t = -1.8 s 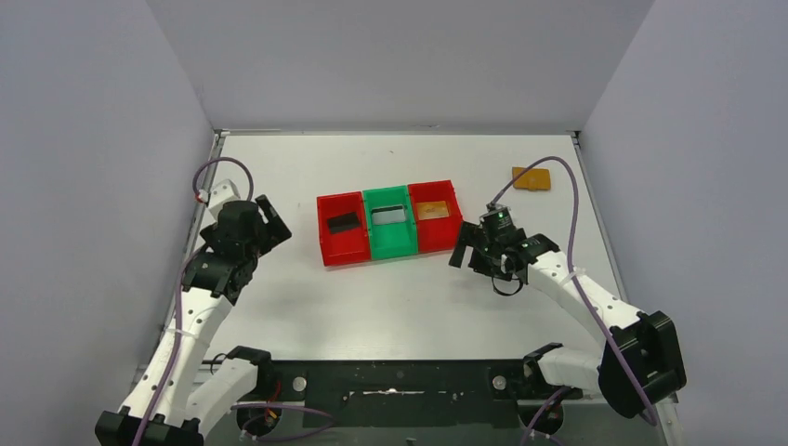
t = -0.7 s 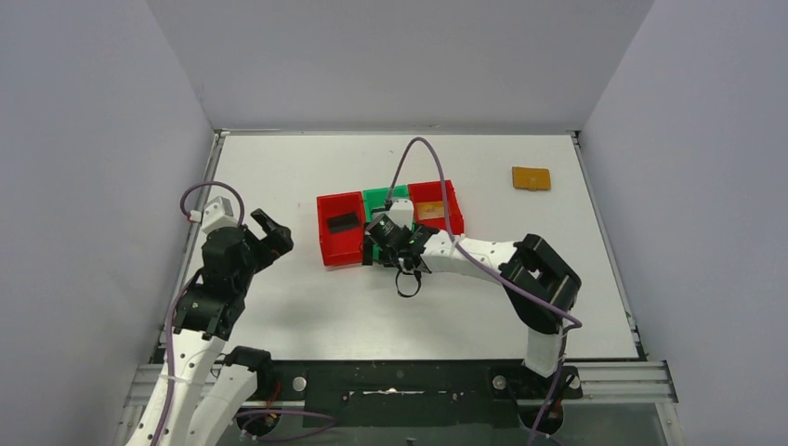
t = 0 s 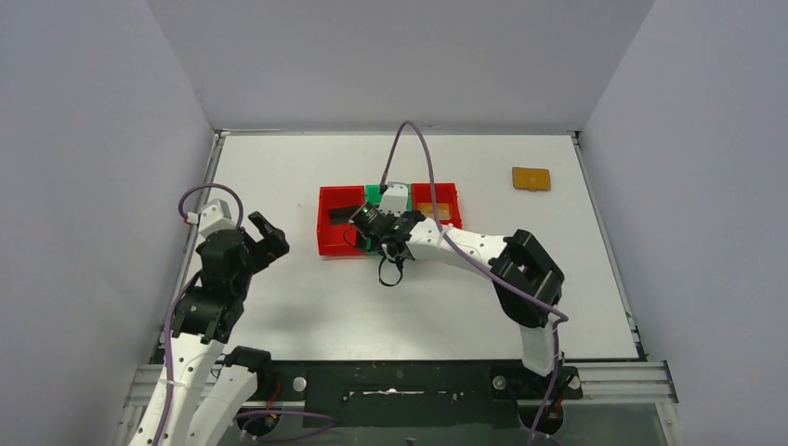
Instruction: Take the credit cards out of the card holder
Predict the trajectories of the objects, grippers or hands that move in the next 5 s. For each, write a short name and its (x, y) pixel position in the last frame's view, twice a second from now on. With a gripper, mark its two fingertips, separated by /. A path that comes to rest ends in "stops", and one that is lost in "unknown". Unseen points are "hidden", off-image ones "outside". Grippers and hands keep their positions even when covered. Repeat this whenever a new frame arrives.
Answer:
orange card holder: (531, 179) (531, 179) (531, 179) (531, 179) (530, 181) (515, 209) (500, 248) (496, 257) (480, 264) (457, 287) (430, 306)
robot's left gripper: (249, 250)/(281, 231) (264, 245)/(297, 235) (262, 242)/(297, 233) (257, 243)/(292, 233) (257, 243)/(292, 232) (257, 244)/(291, 234) (256, 244)/(291, 233) (257, 244)/(291, 233) stops
robot's right gripper: (366, 237)/(400, 241) (496, 157)/(528, 178) (541, 164)/(567, 184) (536, 145)/(561, 162) (523, 167)/(545, 182) (508, 197)/(532, 210) (492, 241)/(519, 255) (502, 241)/(531, 261) (484, 248)/(511, 263) (461, 277)/(489, 291) (404, 300)/(435, 299)

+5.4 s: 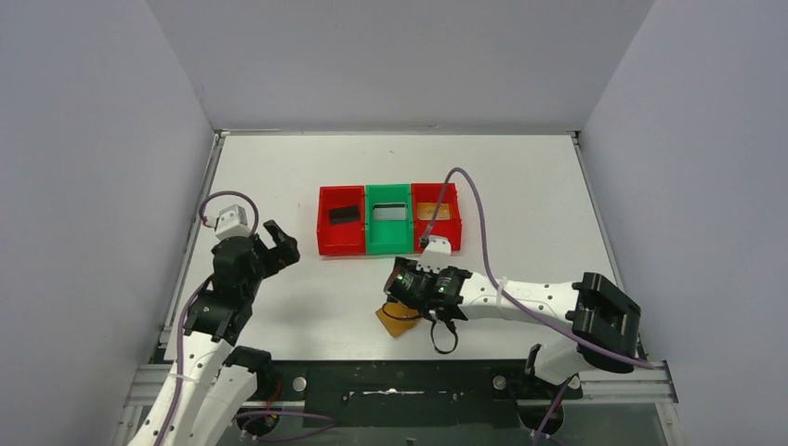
orange card holder: (401, 314) (399, 313) (396, 307) (394, 307) (395, 307) (393, 304) (390, 302) (401, 306) (401, 306) (399, 302) (391, 301)
robot's left gripper: (262, 254)/(294, 240) (286, 260)/(313, 251) (295, 258)/(315, 252) (295, 257)/(314, 251) (307, 262)/(323, 258) (328, 270)/(343, 269) (329, 272)/(345, 271) (328, 272)/(343, 271) (327, 272)/(343, 271) (324, 272)/(340, 270) (296, 258)/(327, 250)
robot's right gripper: (396, 291)/(428, 298) (397, 298)/(419, 309) (385, 285)/(411, 290) (387, 306)/(408, 308) (401, 305)/(406, 306) (404, 305)/(404, 305) (406, 298)/(406, 298) (432, 310)/(433, 310) (429, 307)/(432, 310) (423, 300)/(423, 300) (389, 283)/(390, 283)

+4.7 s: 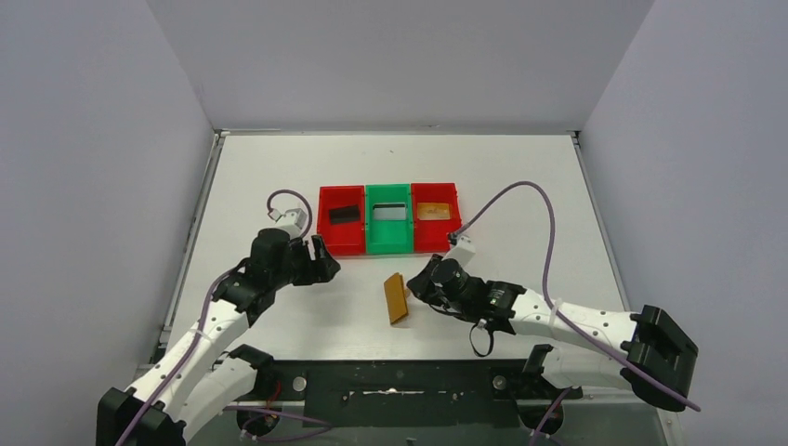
robot's left gripper: (317, 267)/(339, 265) (289, 253)/(319, 243) (296, 255)/(325, 250) (338, 270)/(358, 270) (368, 287)/(387, 289) (378, 281)/(397, 283) (382, 287)/(400, 287) (390, 291)/(403, 292) (415, 292)/(425, 294) (421, 307)/(429, 308) (419, 312)/(425, 313)
robot's right gripper: (409, 285)/(409, 285) (379, 286)/(380, 286) (409, 287)/(410, 287) (442, 310)/(442, 311) (442, 310)/(443, 310) (443, 309)/(444, 310) (442, 309)/(443, 310) (443, 308)/(444, 309) (440, 305)/(441, 306) (438, 299)/(444, 304) (434, 281)/(434, 281)

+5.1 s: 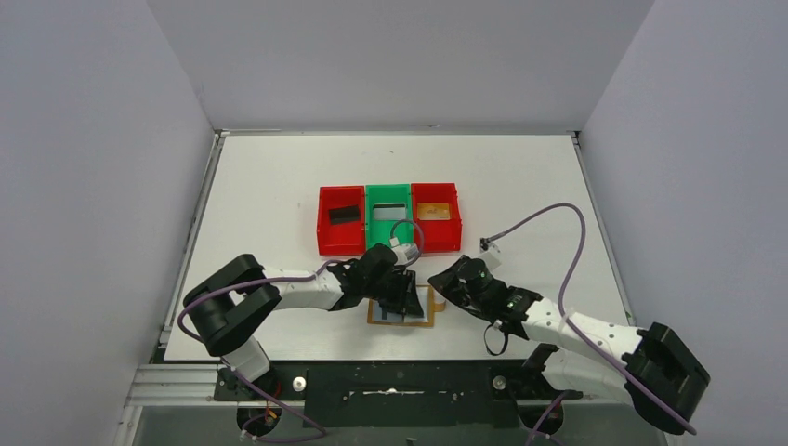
orange card holder: (401, 306) (401, 307) (401, 307) (402, 305) (403, 303) (403, 307) (392, 304) stops
robot's left gripper: (419, 313)/(424, 314) (410, 305)/(416, 306) (377, 299)/(388, 300) (375, 307)/(385, 308) (376, 306)/(381, 307) (371, 306)/(374, 306) (362, 288)/(364, 288) (378, 301)/(378, 301) (371, 300)/(371, 300) (374, 298)/(374, 298) (377, 296)/(377, 296)
robot's right gripper: (429, 281)/(429, 281) (417, 296)/(417, 297) (407, 297)/(409, 298) (400, 299)/(405, 301) (402, 300)/(402, 300) (409, 304)/(409, 304) (395, 301)/(395, 301) (387, 300)/(387, 300) (388, 300)/(388, 300) (393, 298)/(393, 298) (397, 296)/(397, 296)

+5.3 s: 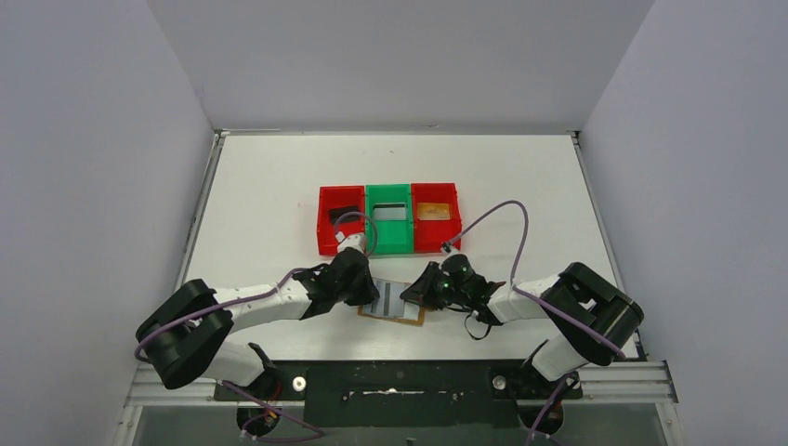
silver card with black stripe: (393, 299) (390, 299) (390, 301) (396, 301) (406, 298) (418, 281) (407, 245) hidden hidden hidden hidden
robot's left gripper: (378, 295)/(378, 295) (378, 296)/(378, 296) (377, 298)/(377, 298) (377, 298)/(377, 298) (373, 300)/(373, 300) (352, 298)/(368, 297) (302, 275)/(332, 266) (266, 252)/(298, 240) stops
robot's right gripper: (401, 297)/(402, 298) (392, 299)/(396, 302) (396, 302)/(398, 304) (398, 302)/(398, 302) (410, 299)/(410, 299) (421, 280)/(421, 280) (404, 253)/(404, 253) (400, 225)/(400, 225) (390, 207)/(390, 207) (396, 217)/(396, 217) (397, 217)/(397, 217)

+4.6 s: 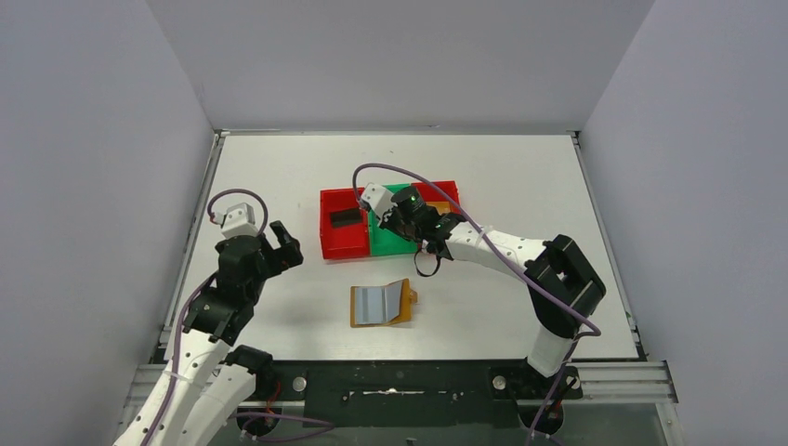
robot's right gripper: (398, 219)/(398, 219) (393, 213)/(393, 213) (392, 203)/(392, 203) (389, 204)/(389, 204) (391, 212)/(392, 203) (390, 207)/(394, 196) (378, 191)/(394, 187) (350, 290)/(368, 288) (360, 301)/(377, 299) stops

